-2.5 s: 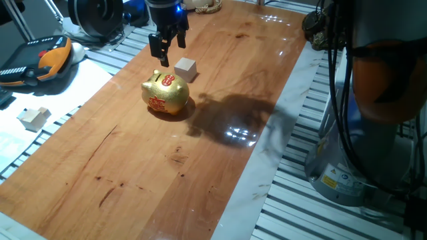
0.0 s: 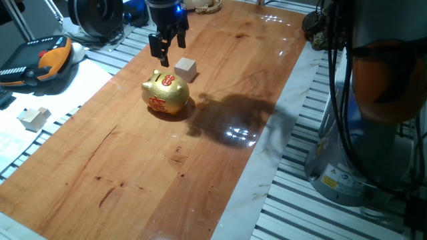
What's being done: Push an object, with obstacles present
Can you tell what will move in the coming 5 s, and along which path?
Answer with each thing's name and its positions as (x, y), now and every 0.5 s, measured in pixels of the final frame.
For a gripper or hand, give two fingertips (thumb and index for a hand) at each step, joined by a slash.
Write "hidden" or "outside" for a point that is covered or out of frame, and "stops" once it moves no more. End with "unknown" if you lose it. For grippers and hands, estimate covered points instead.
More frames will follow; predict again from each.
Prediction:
gripper: (165, 63)/(182, 47) (165, 63)/(182, 47) (169, 63)/(179, 52) (173, 60)/(176, 57) (177, 58)/(177, 58) (183, 57)/(183, 57) (191, 59)/(191, 59) (196, 61)/(196, 61) (198, 63)/(198, 63) (199, 65)/(199, 65) (197, 68)/(197, 68)

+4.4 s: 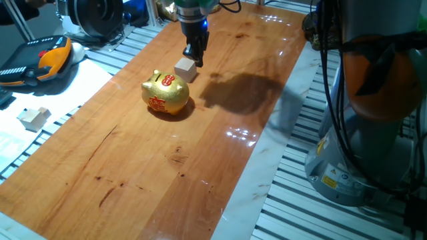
human hand: outside outside outside outside outside outside outside (32, 1)/(42, 3) (33, 1)/(44, 4) (36, 1)/(48, 5) (38, 1)/(53, 5)

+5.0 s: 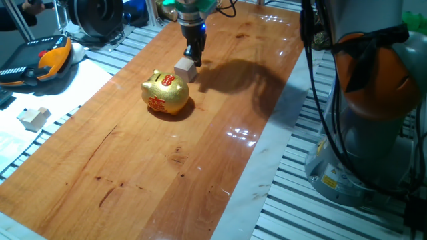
small wooden cube: (185, 70) (185, 70) (185, 70) (185, 70) (185, 70) (185, 70) (181, 69) (176, 69) stops
gripper: (198, 65)/(198, 65) (198, 65)/(198, 65) (198, 67)/(198, 67) (197, 69)/(197, 69) (196, 69)/(196, 69) (194, 69)/(194, 69) (189, 66)/(189, 66) (184, 65)/(184, 65) (180, 63)/(180, 63) (184, 62)/(184, 62) (186, 67)/(186, 67)

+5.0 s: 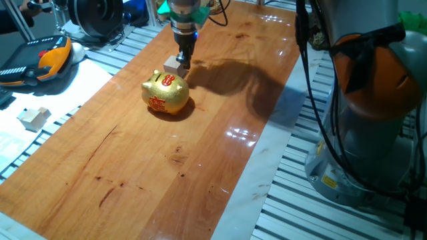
small wooden cube: (175, 68) (173, 68) (168, 67) (165, 68) (163, 68) (160, 67) stops
human hand: (35, 2)/(51, 9) (33, 2)/(49, 9) (30, 2)/(45, 9) (29, 2)/(44, 9) (28, 2)/(43, 9) (27, 1)/(41, 8) (27, 1)/(41, 6) outside outside outside outside
gripper: (186, 67)/(186, 67) (181, 67)/(181, 67) (177, 66)/(177, 66) (173, 66)/(173, 66) (170, 66)/(170, 66) (166, 63)/(166, 63) (166, 62)/(166, 62) (173, 53)/(173, 53) (171, 48)/(171, 48) stops

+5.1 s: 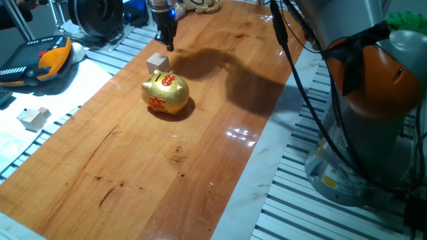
small wooden cube: (158, 65) (158, 65) (158, 65) (158, 65) (158, 65) (158, 66) (157, 67) (155, 68) (153, 70) (150, 73) (148, 73)
human hand: outside outside (35, 0)/(48, 2) (35, 0)/(48, 3) (35, 0)/(48, 5) (34, 1)/(48, 6) (33, 1)/(46, 7) (31, 1)/(45, 8) (30, 2)/(44, 9) stops
gripper: (170, 49)/(170, 49) (170, 48)/(170, 48) (168, 48)/(168, 48) (167, 51)/(167, 51) (166, 54)/(166, 54) (165, 56)/(165, 56) (164, 58)/(164, 58) (162, 60)/(162, 60) (160, 62)/(160, 62) (158, 66)/(158, 66) (156, 66)/(156, 66)

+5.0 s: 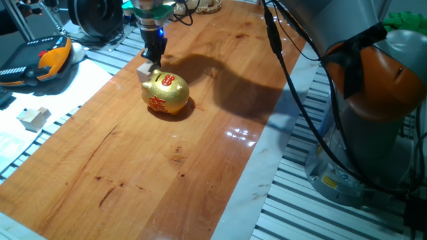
small wooden cube: (148, 73) (146, 75) (143, 77) (141, 79) (139, 81) (137, 84) (135, 87) (134, 88) stops
human hand: (27, 3)/(41, 11) (26, 3)/(39, 11) (24, 3)/(37, 11) (22, 4)/(36, 12) (21, 5)/(35, 13) (20, 6)/(34, 14) (19, 7)/(33, 15) (19, 8)/(32, 16) (18, 9)/(31, 17) (18, 9)/(31, 17) outside
gripper: (156, 66)/(156, 66) (154, 67)/(154, 67) (151, 67)/(151, 67) (149, 69)/(149, 69) (146, 70)/(146, 70) (145, 73)/(145, 73) (143, 76)/(143, 76) (141, 78)/(141, 78) stops

